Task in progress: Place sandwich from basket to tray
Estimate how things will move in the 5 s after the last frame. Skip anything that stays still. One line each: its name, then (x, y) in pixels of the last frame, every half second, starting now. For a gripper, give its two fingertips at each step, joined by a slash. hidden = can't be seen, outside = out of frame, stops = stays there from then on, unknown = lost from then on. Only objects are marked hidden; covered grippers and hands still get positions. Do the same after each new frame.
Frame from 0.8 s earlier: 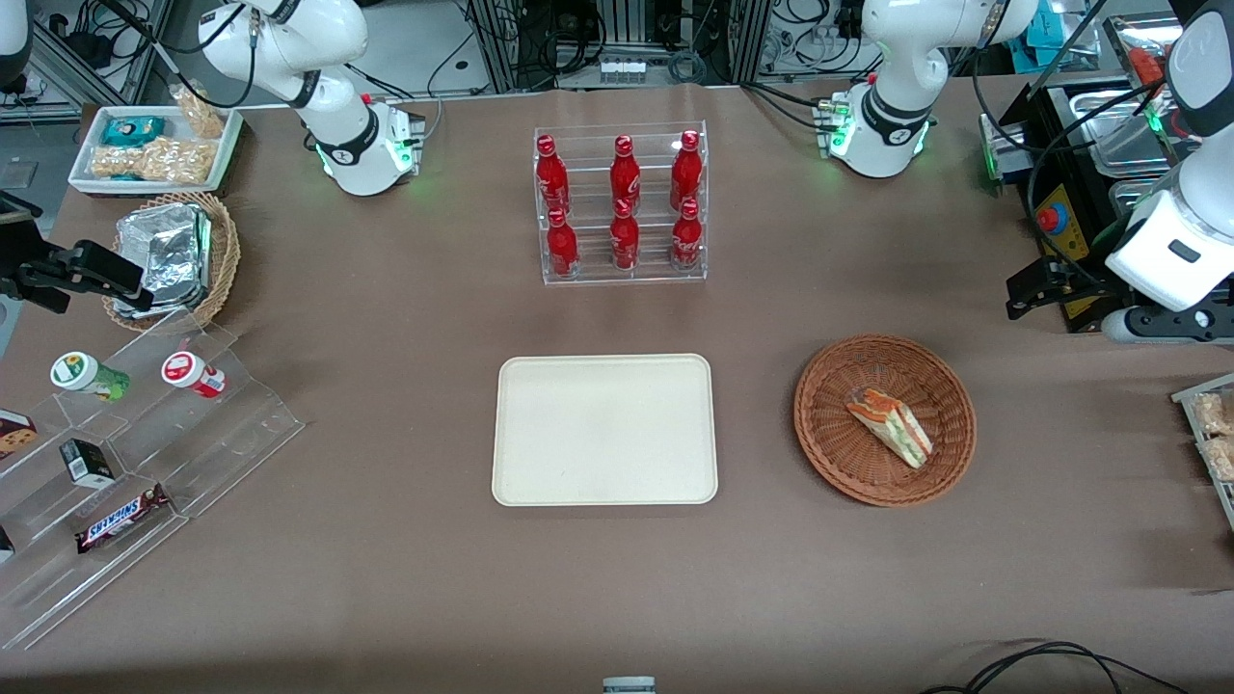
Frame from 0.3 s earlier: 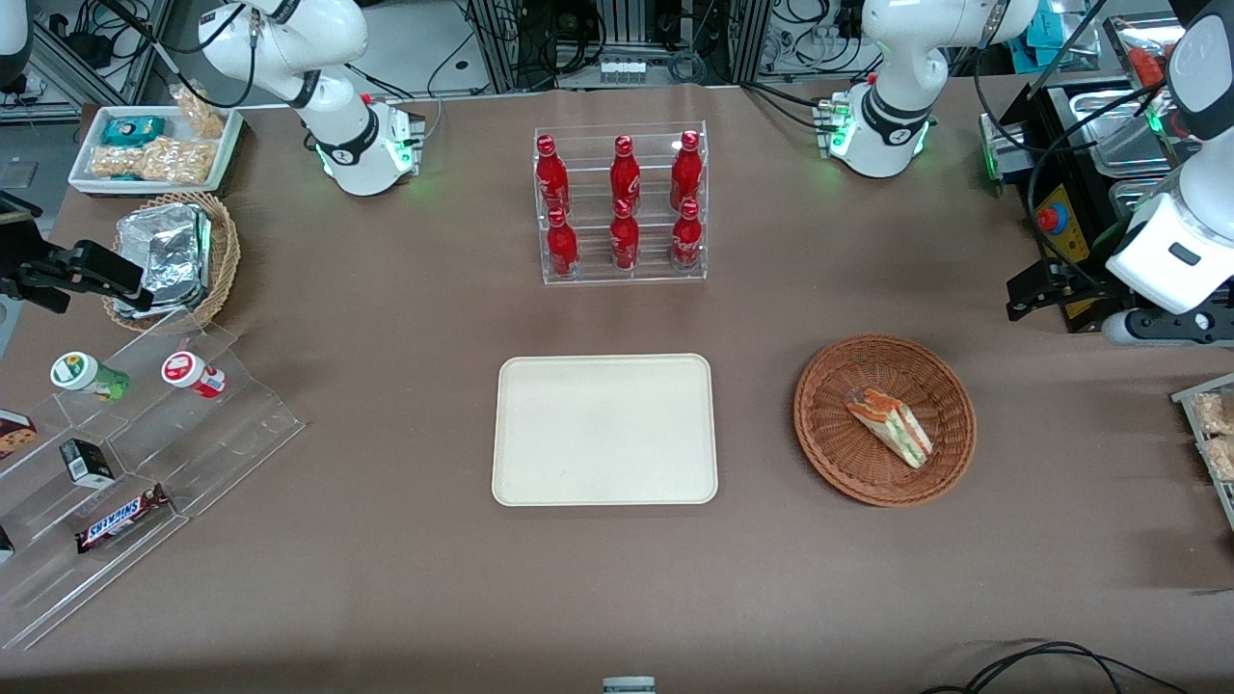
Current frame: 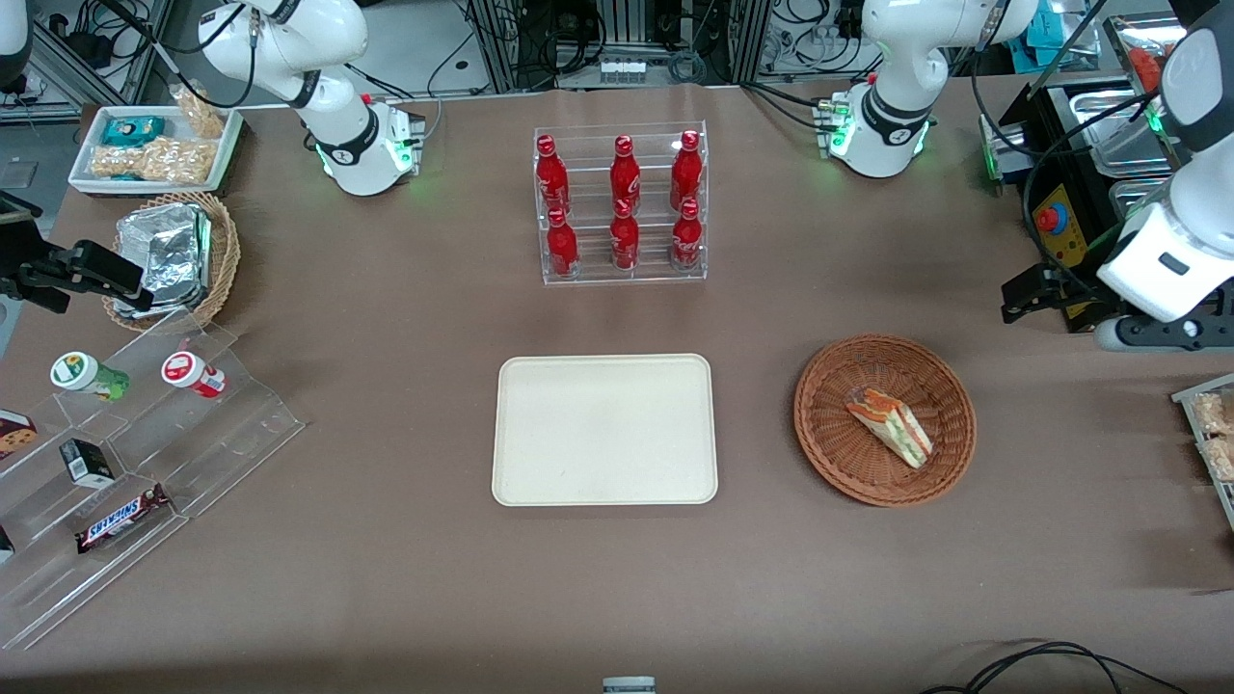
wedge sandwich: (891, 426) (891, 426) (891, 426) (891, 426) (897, 416) (892, 407) (819, 411) (717, 428) (662, 426) (606, 424) (604, 424)
gripper: (1007, 317)/(1083, 316) (933, 370)/(995, 362) (892, 401)/(932, 369) (884, 432)/(908, 388) (881, 431)/(898, 398) (908, 405)/(916, 391) (808, 397)/(818, 391) (699, 402)/(709, 400) (618, 403)/(627, 402) (600, 404)/(614, 403) (592, 375)/(648, 370)

